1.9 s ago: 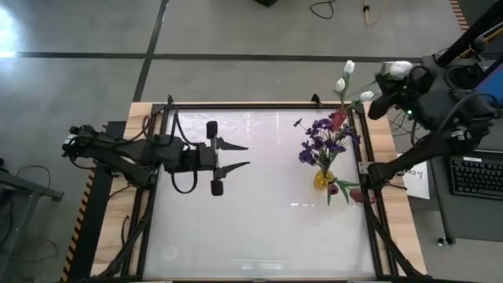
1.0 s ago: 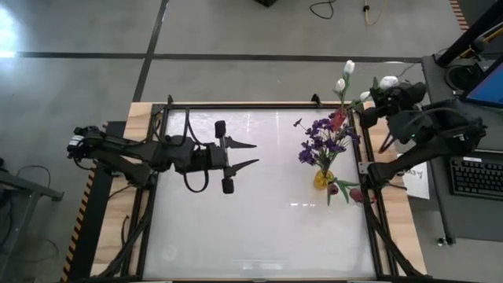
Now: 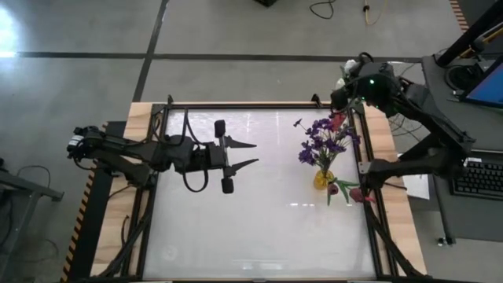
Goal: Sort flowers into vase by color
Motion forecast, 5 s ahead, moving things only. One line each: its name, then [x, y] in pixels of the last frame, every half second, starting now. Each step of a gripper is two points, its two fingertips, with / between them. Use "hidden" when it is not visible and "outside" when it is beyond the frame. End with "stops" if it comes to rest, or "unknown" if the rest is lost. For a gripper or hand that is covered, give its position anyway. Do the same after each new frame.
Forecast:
robot's left gripper: [257, 147]/[258, 158] [257, 147]/[258, 158] [257, 146]/[258, 157] [257, 145]/[259, 156] [257, 145]/[259, 156] [257, 145]/[259, 156] [257, 145]/[258, 156] [250, 143]/[252, 154] [241, 144]/[243, 154] [231, 144]/[232, 155] [217, 145]/[218, 155]
robot's right gripper: [346, 79]/[346, 79] [351, 76]/[351, 76] [345, 77]/[345, 77] [345, 77]/[345, 77] [344, 80]/[344, 80] [343, 88]/[345, 87] [343, 86]/[355, 83] [334, 82]/[343, 74] [319, 116]/[320, 105] [353, 193]/[340, 181] [380, 215]/[379, 214]

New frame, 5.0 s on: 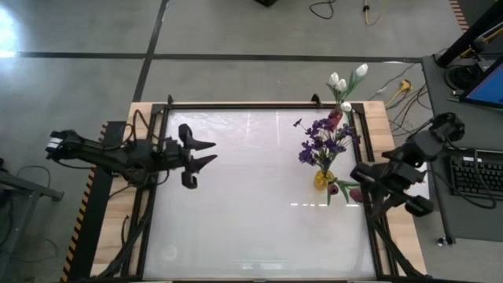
robot's left gripper: [217, 145]/[218, 155] [207, 142]/[209, 151] [203, 144]/[205, 152] [201, 148]/[202, 156] [200, 151]/[201, 158] [202, 153]/[203, 160] [203, 154]/[204, 162] stops
robot's right gripper: [380, 215]/[379, 214] [406, 192]/[405, 192] [383, 198]/[383, 198] [379, 206]/[379, 205] [373, 211]/[373, 210] [388, 206]/[387, 206] [367, 192]/[367, 192] [338, 167]/[338, 167] [364, 198]/[363, 198] [410, 228]/[410, 228] [378, 234]/[377, 234]

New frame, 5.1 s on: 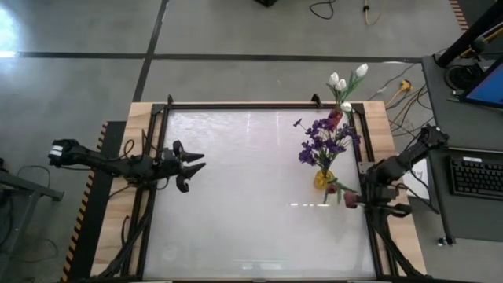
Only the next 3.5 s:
robot's left gripper: [204, 157]/[206, 164] [205, 160]/[206, 164] [205, 158]/[205, 159] [207, 170]/[207, 172] stops

